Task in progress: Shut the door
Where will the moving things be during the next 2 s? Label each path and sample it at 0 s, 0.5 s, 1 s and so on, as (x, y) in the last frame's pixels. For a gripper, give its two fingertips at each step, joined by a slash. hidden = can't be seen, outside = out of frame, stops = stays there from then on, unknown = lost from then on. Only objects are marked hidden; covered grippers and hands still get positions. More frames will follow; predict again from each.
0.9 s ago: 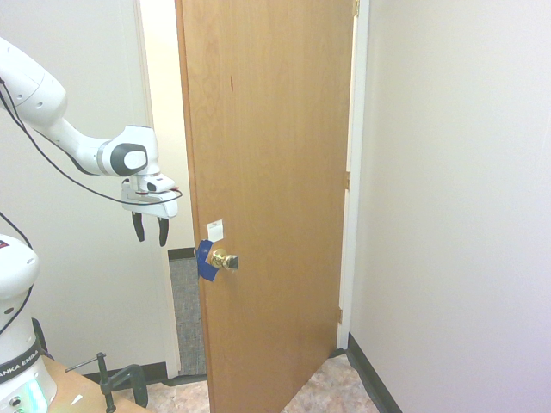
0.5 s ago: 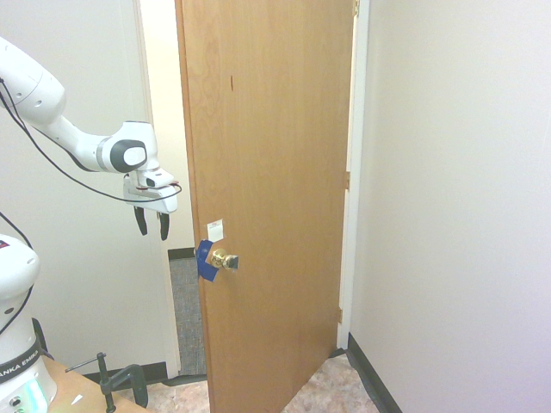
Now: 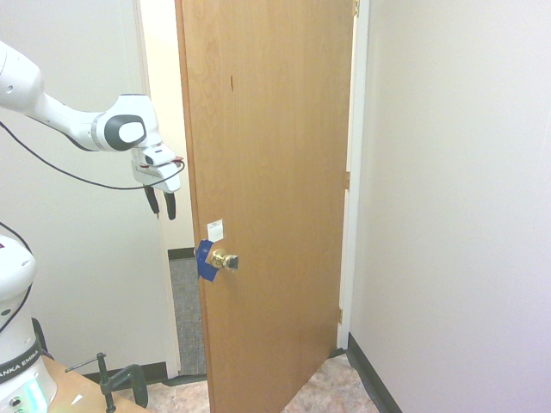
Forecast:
robot gripper: (157, 213)/(172, 219) (166, 216)/(178, 227) (180, 234)/(186, 242) (197, 237)/(202, 245) (213, 224)/(223, 236)

